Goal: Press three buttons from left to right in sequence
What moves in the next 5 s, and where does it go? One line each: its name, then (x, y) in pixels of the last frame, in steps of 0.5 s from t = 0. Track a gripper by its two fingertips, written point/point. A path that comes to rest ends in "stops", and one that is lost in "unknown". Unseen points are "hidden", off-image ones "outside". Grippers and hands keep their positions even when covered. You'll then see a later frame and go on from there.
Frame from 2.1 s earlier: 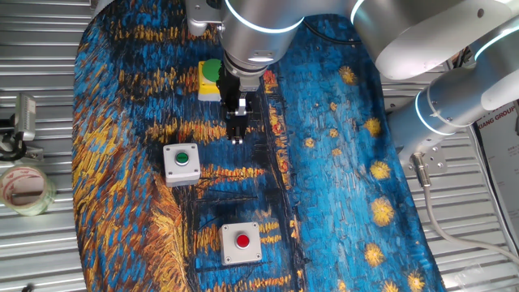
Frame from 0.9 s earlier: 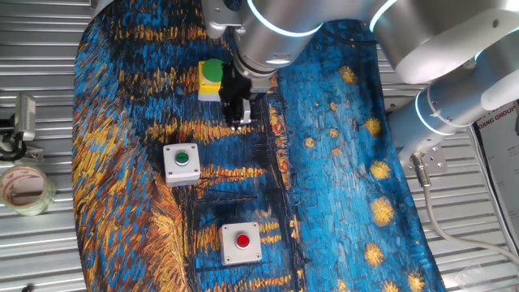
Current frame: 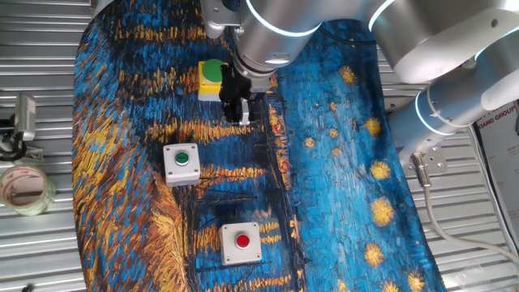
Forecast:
gripper: (226, 117)/(226, 117) (230, 108)/(230, 108) (230, 101)/(230, 101) (232, 91)/(232, 91) (230, 85)/(230, 85) (231, 81)/(231, 81) stops

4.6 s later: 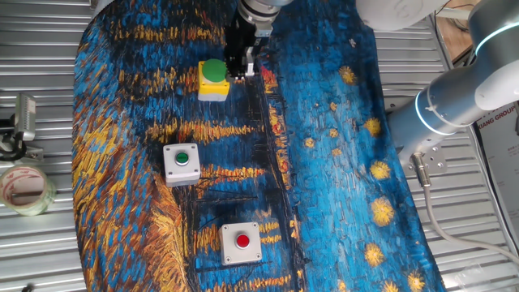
gripper: (229, 78)/(229, 78) (229, 78)/(229, 78) (230, 79)/(230, 79) (230, 78)/(230, 78) (229, 78)/(229, 78) (229, 78)/(229, 78) (230, 78)/(230, 78) (229, 78)/(229, 78) (229, 78)/(229, 78) (229, 73)/(229, 73) (223, 66)/(223, 66)

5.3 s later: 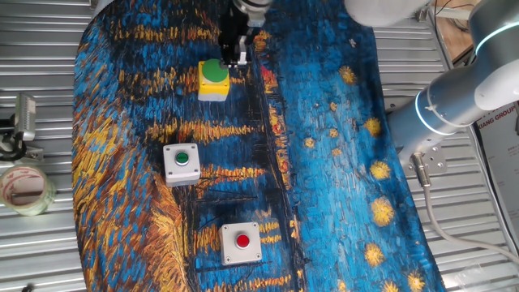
gripper: (224, 66)/(224, 66) (220, 63)/(220, 63) (219, 65)/(219, 65) (218, 66)/(218, 66) (216, 65)/(216, 65) (216, 67)/(216, 67) (215, 69)/(215, 69) (215, 69)/(215, 69) (214, 70)/(214, 70) (215, 69)/(215, 69) (217, 62)/(217, 62)

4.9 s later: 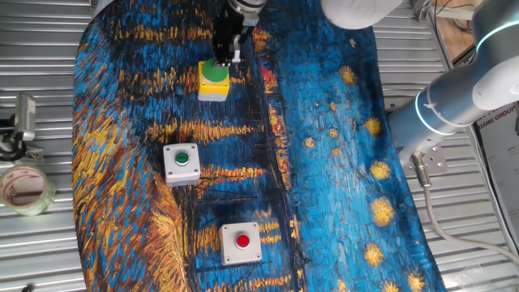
gripper: (216, 64)/(216, 64) (221, 57)/(221, 57) (222, 55)/(222, 55) (220, 56)/(220, 56) (222, 61)/(218, 52) (221, 73)/(214, 51) (217, 89)/(211, 66) (212, 104)/(207, 80) (204, 113)/(201, 93) (200, 119)/(197, 103) (195, 125)/(192, 108)

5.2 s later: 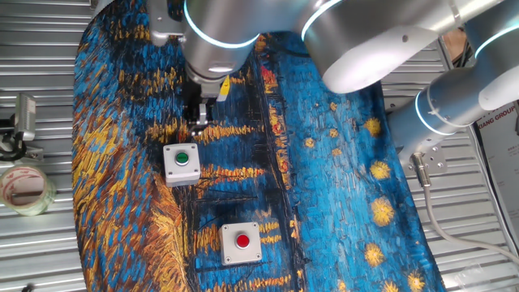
gripper: (190, 127)/(187, 110) (184, 135)/(182, 118) (179, 140)/(177, 123) stops

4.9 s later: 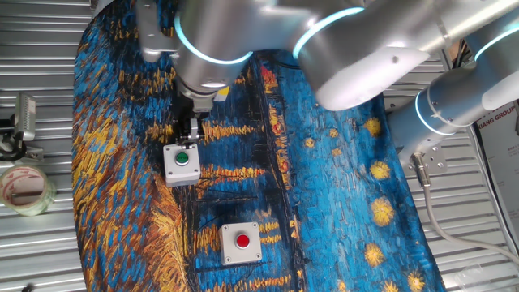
gripper: (180, 140)/(177, 123) (180, 140)/(177, 123) (182, 144)/(180, 126) (184, 147)/(181, 130) (183, 148)/(181, 131) (183, 149)/(181, 132) (183, 151)/(181, 134) stops

